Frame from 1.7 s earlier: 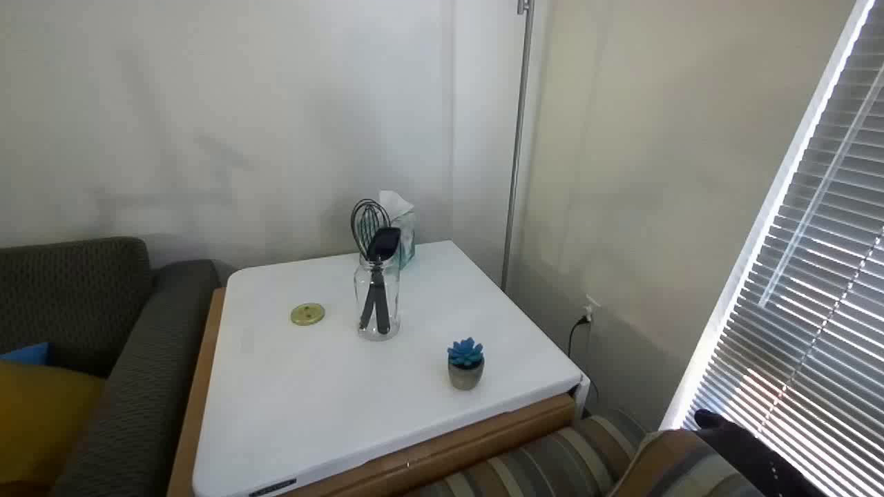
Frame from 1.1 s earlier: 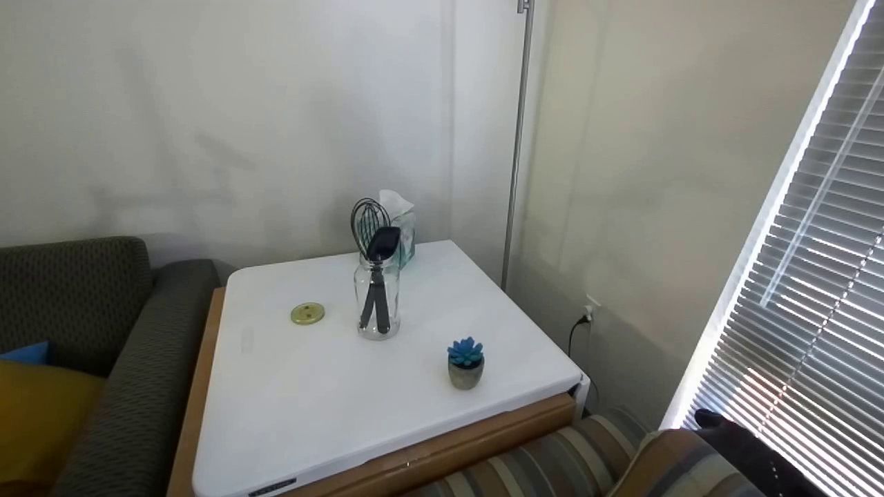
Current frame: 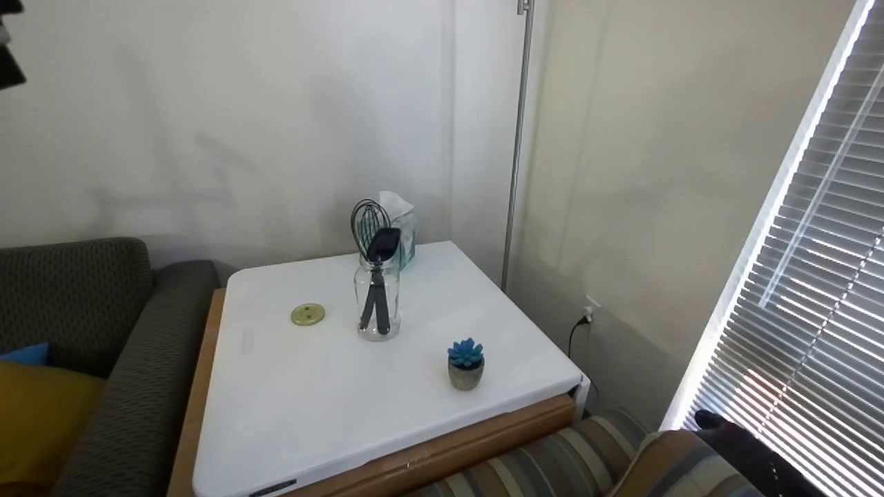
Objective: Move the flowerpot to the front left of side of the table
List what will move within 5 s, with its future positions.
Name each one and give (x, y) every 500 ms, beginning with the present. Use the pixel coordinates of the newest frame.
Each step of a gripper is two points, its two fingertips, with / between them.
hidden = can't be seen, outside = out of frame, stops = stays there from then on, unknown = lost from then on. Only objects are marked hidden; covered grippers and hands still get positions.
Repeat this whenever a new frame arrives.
gripper: (8, 77)/outside (146, 129)/(37, 109) (147, 120)/(38, 102) (277, 125)/(178, 121) (385, 174)/(308, 166) (395, 190)/(321, 180) (428, 253)/(355, 248) (482, 284)/(420, 279) (481, 304)/(424, 297) (479, 304)/(422, 297) (485, 352)/(432, 343)

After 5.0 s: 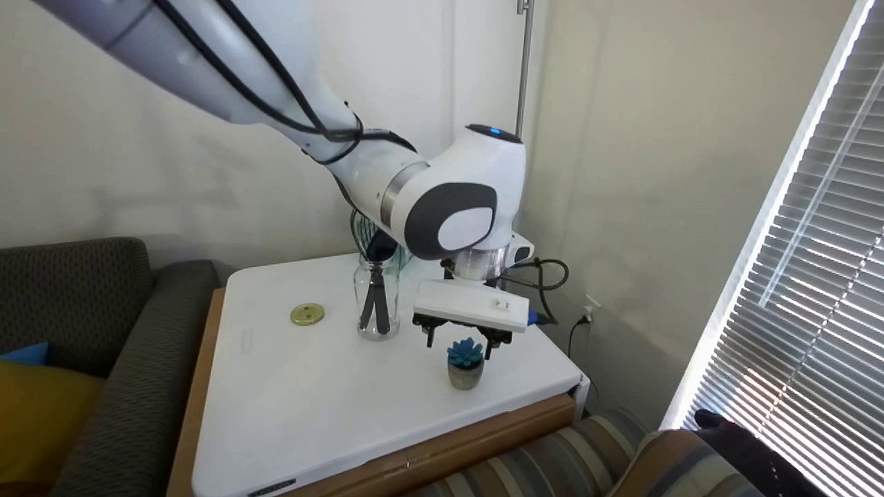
gray flowerpot with blue succulent: (466, 364) (471, 362) (466, 363) (465, 363) (466, 362) (470, 360) (473, 356) (477, 342) (484, 322) (497, 291) (501, 245)
gripper: (485, 352)/(432, 343) (504, 362)/(455, 353) (487, 372)/(440, 360) (482, 380)/(435, 362) (489, 385)/(443, 367) (496, 375)/(450, 361) (493, 367)/(461, 357) (491, 368)/(459, 360) (504, 337)/(471, 332) (521, 297)/(488, 297) (525, 254)/(493, 259)

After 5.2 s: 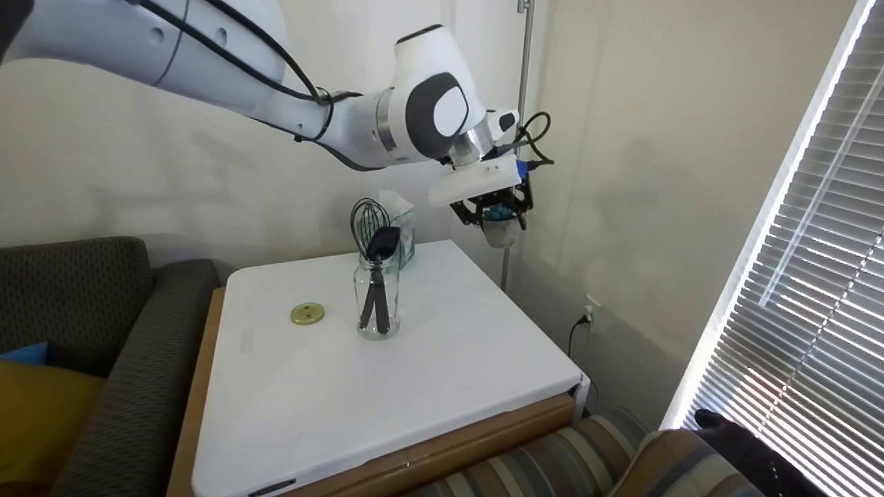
gray flowerpot with blue succulent: (500, 225) (462, 178) (424, 148) (383, 160) (338, 193) (303, 203) (283, 237) (268, 256) (289, 258) (312, 253) (322, 234)
gripper: (522, 228)/(491, 236) (495, 166)/(467, 180) (440, 141)/(413, 153) (397, 157)/(371, 165) (346, 196)/(320, 202) (310, 207)/(282, 213) (291, 239)/(260, 242) (277, 265)/(245, 268) (299, 265)/(268, 268) (329, 256)/(298, 260) (338, 241)/(307, 245)

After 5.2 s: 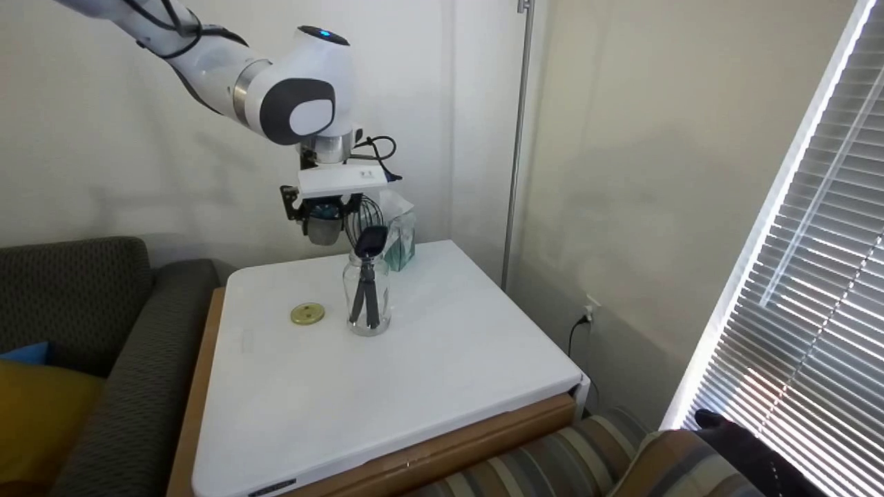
gray flowerpot with blue succulent: (325, 224) (291, 203) (253, 233) (240, 268) (244, 289) (257, 290) (271, 286) (282, 283) (288, 290) stops
gripper: (340, 228)/(309, 233) (311, 207)/(278, 211) (265, 238)/(230, 239) (247, 275)/(212, 275) (261, 298)/(226, 298) (270, 298)/(237, 297) (296, 284)/(266, 284) (300, 283)/(271, 288) (308, 287)/(279, 291) (314, 285)/(279, 288) (320, 281)/(279, 285)

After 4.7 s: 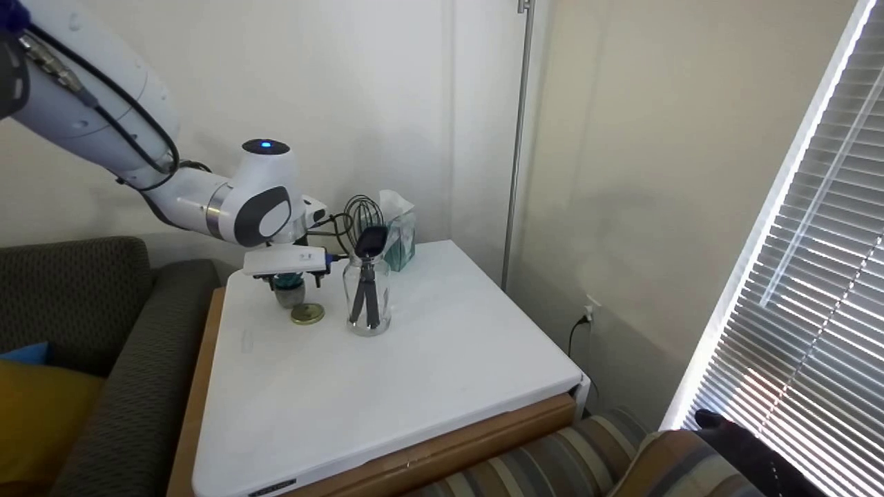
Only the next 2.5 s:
gripper: (317, 283)/(277, 287) (321, 277)/(280, 280) (314, 247)/(270, 245) (314, 213)/(268, 210) (323, 182)/(273, 180) (377, 153)/(318, 151)

